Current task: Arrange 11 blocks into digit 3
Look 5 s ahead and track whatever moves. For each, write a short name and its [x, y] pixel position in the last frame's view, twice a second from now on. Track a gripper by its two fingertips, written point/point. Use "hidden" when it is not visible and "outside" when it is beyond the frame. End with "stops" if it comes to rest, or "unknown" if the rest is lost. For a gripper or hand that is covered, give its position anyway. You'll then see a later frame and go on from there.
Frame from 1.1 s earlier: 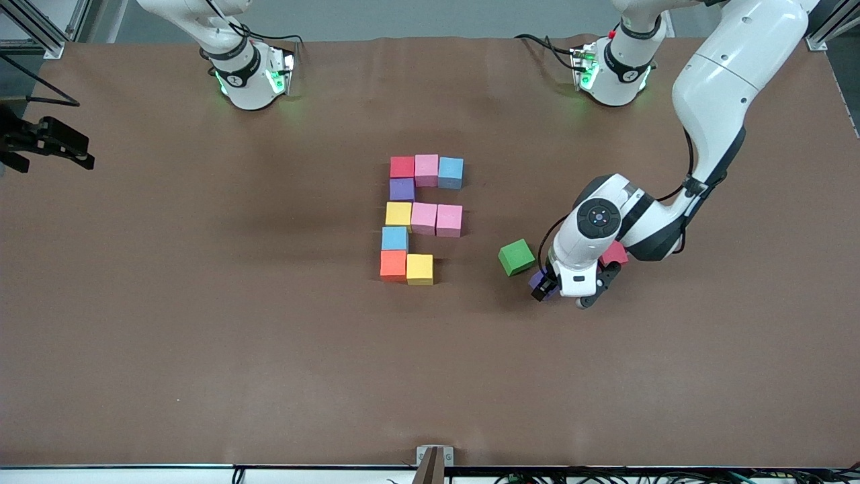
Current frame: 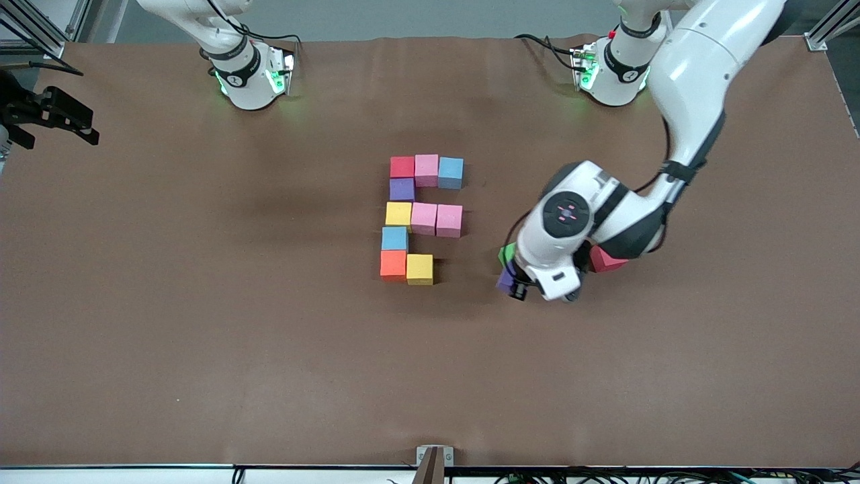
purple block: [513, 280] [476, 272] [454, 270] [448, 270] stops
robot's left gripper: [514, 289]/[520, 269] [477, 274]/[475, 254] [459, 278]/[455, 259] [452, 278]/[448, 259] [451, 278]/[448, 259] [451, 277]/[448, 259] [446, 276]/[444, 258] [447, 284]/[443, 254] [449, 288]/[445, 254] [476, 291]/[483, 254] [516, 293]/[542, 264]

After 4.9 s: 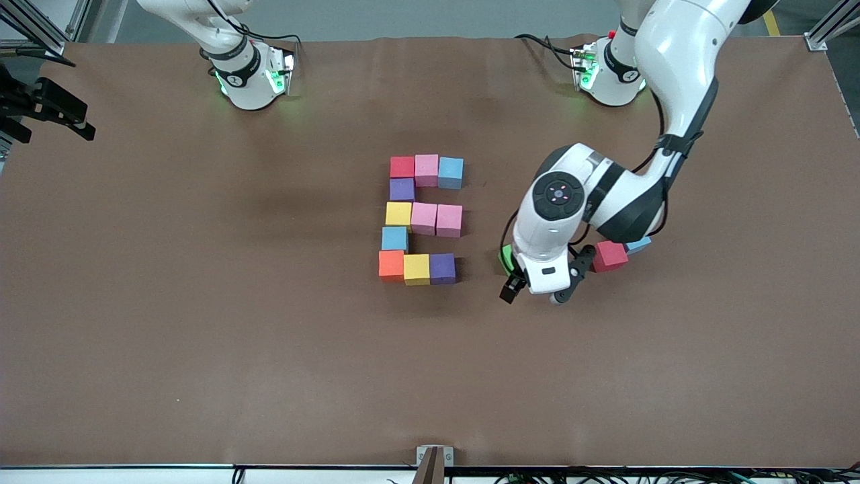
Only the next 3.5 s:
robot's left gripper: [510, 295]/[531, 263] [558, 285]/[596, 268] [611, 268]/[655, 256] [686, 222]/[736, 215] [743, 190]/[800, 187] [760, 189]/[818, 186] [775, 190]/[835, 187] [766, 200]/[826, 198]

